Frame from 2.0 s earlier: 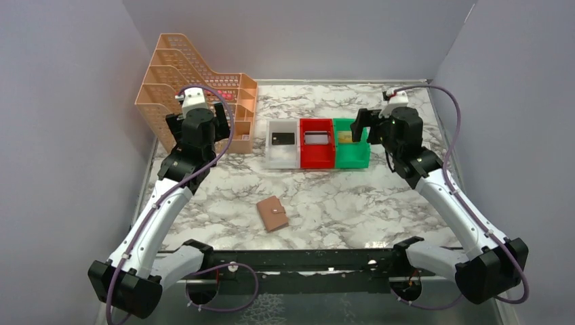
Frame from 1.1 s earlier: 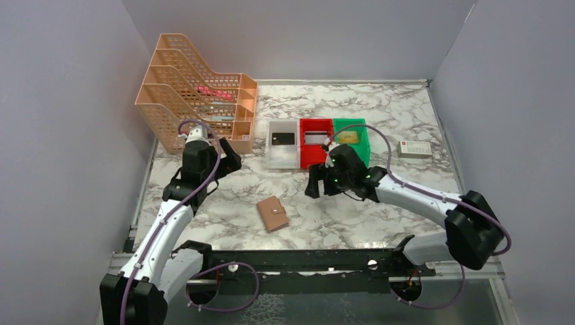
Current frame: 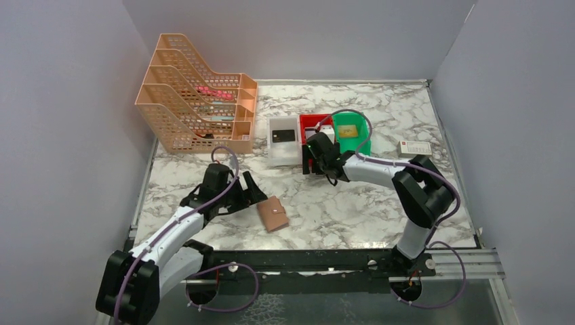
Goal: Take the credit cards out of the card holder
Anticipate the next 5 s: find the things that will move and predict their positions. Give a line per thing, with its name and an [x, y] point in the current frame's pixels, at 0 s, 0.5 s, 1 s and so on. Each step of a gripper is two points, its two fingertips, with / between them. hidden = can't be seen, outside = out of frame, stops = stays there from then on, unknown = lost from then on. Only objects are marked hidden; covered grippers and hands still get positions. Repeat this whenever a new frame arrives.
brown card holder: [272, 214] [273, 214] [277, 214] [289, 214] [297, 207] stops
robot's left gripper: [250, 204]/[266, 196] [255, 213]/[266, 208] [265, 214]/[272, 211] [279, 210]/[282, 210] [284, 199]/[288, 198] [274, 202]/[283, 201] [273, 203]/[282, 202] [278, 201]/[288, 201] [287, 207]/[295, 208] stops
robot's right gripper: [306, 167]/[326, 166] [295, 195]/[311, 193] [288, 214]/[300, 213] [288, 213]/[300, 214] [297, 210]/[311, 210] [300, 202]/[315, 200] [298, 207]/[308, 204] [304, 205]/[305, 205] [303, 208]/[303, 208] [309, 208]/[310, 208] [316, 211]/[323, 212]

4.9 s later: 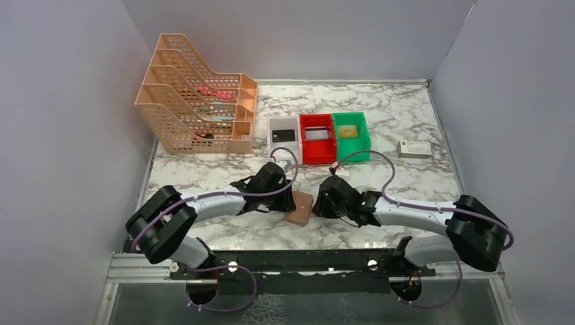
brown card holder: [299, 207] [299, 207] [298, 207] [288, 207] [285, 205] [288, 206] [292, 207] [295, 208] stops
robot's left gripper: [288, 206]/[294, 207] [287, 206]/[294, 207] [278, 199]/[291, 200] [252, 189]/[271, 186] [252, 195]/[272, 192] [271, 195]/[288, 195] [278, 200]/[294, 200] [282, 204]/[295, 204] [299, 204]/[309, 205] [306, 212]/[314, 213] [307, 214]/[311, 215]
robot's right gripper: [313, 210]/[321, 210] [316, 212]/[320, 213] [315, 209]/[315, 209] [287, 197]/[288, 196] [292, 196]/[293, 196] [320, 208]/[320, 208] [322, 207]/[323, 207] [323, 209]/[323, 209] [323, 209]/[325, 210] [325, 203]/[331, 204] [311, 198]/[314, 198]

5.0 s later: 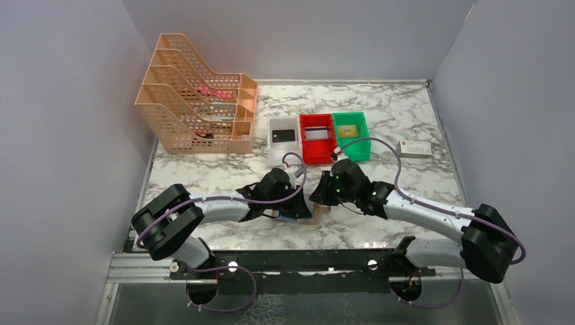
robot's left gripper: [307, 214]/[311, 215] [299, 211]/[308, 212] [283, 205]/[297, 207] [282, 206]/[296, 207] [281, 205]/[296, 207] [281, 205]/[296, 207] [279, 205]/[293, 207] [284, 205]/[296, 207] [280, 203]/[294, 205] [285, 206]/[297, 208] [300, 206]/[309, 208]

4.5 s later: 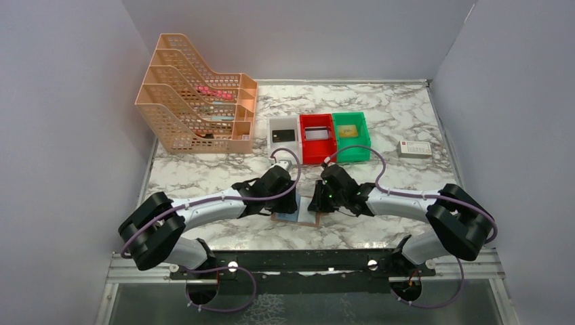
robot's left gripper: [284, 206]/[297, 208] [299, 206]/[309, 208] [307, 208]/[316, 210] [297, 210]/[309, 213] [279, 206]/[295, 208] [283, 207]/[298, 209] [297, 207]/[310, 209] [310, 213]/[320, 215] [309, 212]/[319, 215] [289, 208]/[304, 211] [287, 209]/[302, 211]
robot's right gripper: [309, 208]/[312, 209] [309, 209]/[312, 209] [319, 199]/[324, 200] [311, 202]/[316, 203] [303, 208]/[308, 208] [305, 211]/[310, 211] [308, 210]/[313, 210] [323, 198]/[329, 200] [315, 201]/[320, 201] [313, 208]/[318, 208] [313, 209]/[318, 209]

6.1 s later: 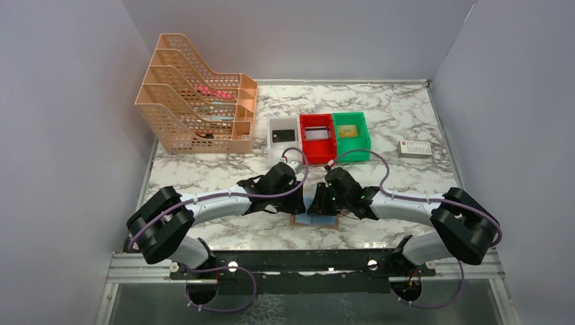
robot's left gripper: [298, 209]/[305, 210] [297, 210]/[304, 211] [293, 205]/[304, 208] [295, 206]/[307, 208] [296, 209]/[308, 211] [302, 206]/[314, 208] [306, 201]/[317, 202] [308, 209]/[318, 210] [317, 208]/[326, 209] [324, 221]/[332, 223] [315, 212]/[323, 215]
robot's right gripper: [308, 212]/[313, 212] [306, 211]/[310, 211] [310, 211]/[311, 211] [312, 212]/[313, 213] [312, 213]/[313, 213] [313, 212]/[314, 213] [309, 212]/[315, 215] [312, 212]/[315, 214] [320, 208]/[328, 211] [341, 192]/[350, 196] [322, 202]/[328, 204]

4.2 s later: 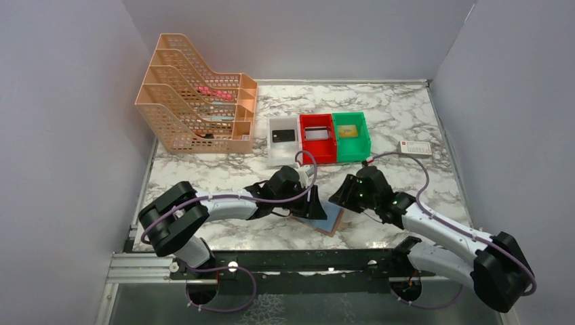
brown card holder: [318, 215] [318, 215] [318, 215] [317, 214] [313, 213] [306, 214] [305, 216] [308, 217] stops
robot's left gripper: [318, 215]/[327, 216] [324, 225]/[331, 227] [302, 204]/[313, 207] [284, 203]/[296, 204] [269, 197]/[281, 196] [266, 199]/[278, 198] [275, 198]/[287, 197] [290, 204]/[301, 204] [294, 209]/[305, 208] [290, 209]/[301, 209] [270, 196]/[283, 194]
robot's right gripper: [330, 199]/[339, 203] [337, 194]/[343, 197] [321, 208]/[328, 209] [313, 203]/[322, 204] [304, 205]/[315, 205] [303, 204]/[303, 204] [303, 205]/[303, 205] [308, 206]/[308, 206] [309, 206]/[309, 206] [308, 204]/[313, 206] [299, 206]/[311, 204]

